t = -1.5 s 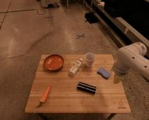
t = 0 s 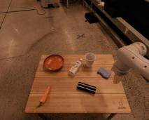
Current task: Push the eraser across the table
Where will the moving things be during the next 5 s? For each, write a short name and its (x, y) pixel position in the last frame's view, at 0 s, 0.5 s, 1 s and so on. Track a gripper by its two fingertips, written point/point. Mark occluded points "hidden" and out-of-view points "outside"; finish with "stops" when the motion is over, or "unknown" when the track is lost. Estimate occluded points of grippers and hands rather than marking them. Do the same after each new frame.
robot's right gripper: (113, 85)/(110, 73) (107, 85)/(104, 75) (104, 83)/(103, 78) (103, 84)/(101, 78) (101, 84)/(100, 79) (100, 83)/(99, 81) (99, 84)/(98, 82) (98, 84)/(97, 83) (97, 85)/(96, 83) (96, 85)/(95, 83) (95, 85)/(94, 84)

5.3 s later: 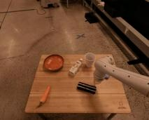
black eraser with white stripes: (87, 88) (87, 88) (87, 88) (87, 88) (86, 88) (85, 89) (85, 90) (84, 91) (83, 91) (82, 91) (81, 91)
robot's right gripper: (94, 86)/(94, 84) (93, 86)/(93, 84) (92, 86)/(92, 85) (91, 87)/(91, 85) (90, 87)/(90, 85) (89, 88)/(89, 86) (89, 89)/(88, 88) (89, 91)/(88, 89) (87, 92)/(86, 90) (85, 92)/(85, 91) (85, 92)/(84, 90)

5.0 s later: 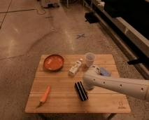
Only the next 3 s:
black eraser with white stripes: (81, 91) (79, 91) (77, 91) (76, 91) (75, 91) (73, 91) (72, 91)
robot's right gripper: (85, 92)/(84, 90) (83, 92)/(83, 90) (81, 92)/(81, 90) (80, 92)/(79, 90) (78, 92)/(78, 90) (77, 92)/(76, 90) (76, 92)/(75, 90)

